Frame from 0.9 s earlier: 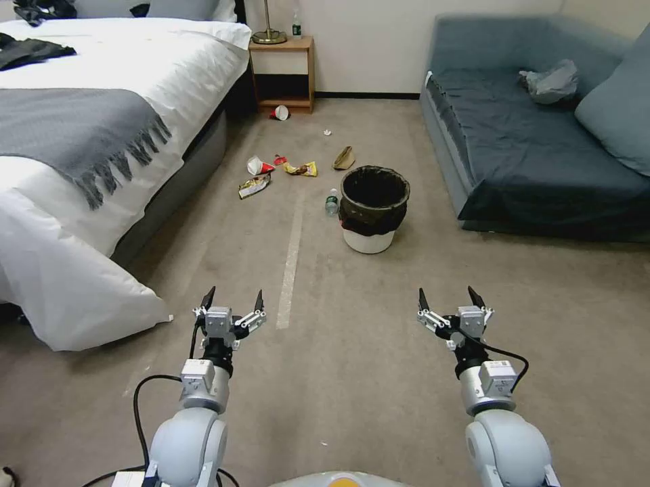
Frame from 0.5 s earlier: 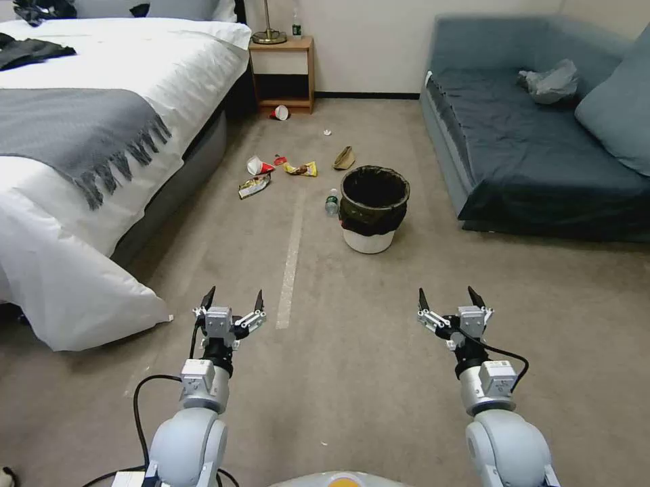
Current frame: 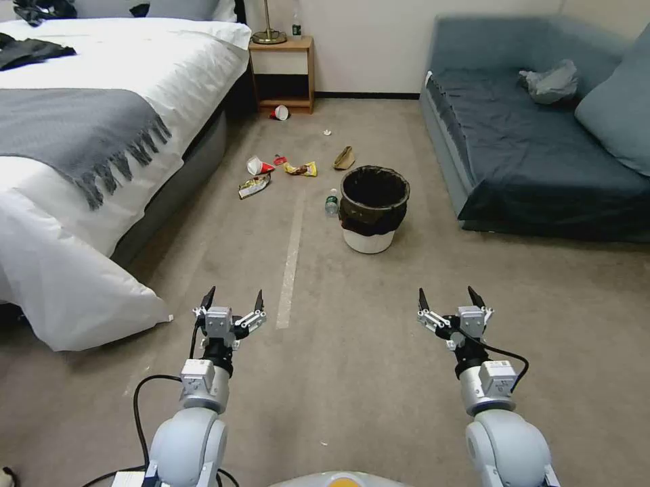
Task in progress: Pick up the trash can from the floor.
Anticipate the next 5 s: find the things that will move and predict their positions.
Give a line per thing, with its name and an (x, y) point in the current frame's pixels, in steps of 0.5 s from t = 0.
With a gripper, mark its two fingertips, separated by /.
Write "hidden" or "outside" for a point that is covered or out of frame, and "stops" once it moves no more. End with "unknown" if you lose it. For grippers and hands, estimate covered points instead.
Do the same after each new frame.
trash can with black liner: (373, 209) (373, 209) (373, 209) (368, 209) (346, 208) (323, 207) (299, 209) (297, 216) (295, 227) (293, 244) (291, 262)
robot's left gripper: (215, 288)/(262, 290) (217, 288)/(263, 289) (243, 277)/(288, 277) (230, 279)/(276, 278) (232, 280)/(278, 280) (232, 282)/(278, 281) (231, 282)/(276, 280) stops
robot's right gripper: (469, 284)/(421, 286) (469, 285)/(421, 286) (468, 280)/(413, 285) (465, 285)/(411, 289) (466, 285)/(412, 289) (459, 281)/(407, 286) (451, 283)/(400, 291) (451, 285)/(400, 292) (449, 285)/(398, 293) stops

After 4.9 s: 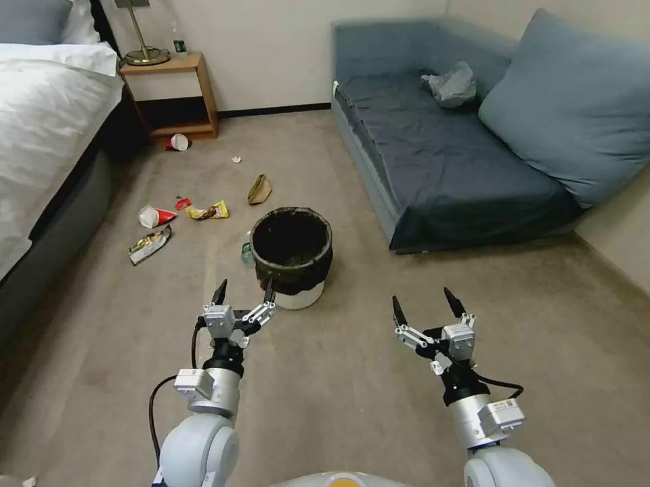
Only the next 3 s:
trash can with black liner: (291, 258) (289, 279) (286, 299) (284, 307) (284, 306) (287, 308) (297, 315)
robot's left gripper: (228, 281)/(273, 278) (226, 281)/(272, 277) (221, 283)/(266, 277) (215, 306)/(253, 285) (229, 323)/(262, 300) (247, 321)/(263, 309) (250, 315)/(252, 315)
robot's right gripper: (446, 286)/(395, 294) (444, 286)/(394, 295) (444, 283)/(393, 293) (441, 286)/(391, 295) (439, 287)/(389, 297) (434, 291)/(384, 303) (437, 290)/(387, 302)

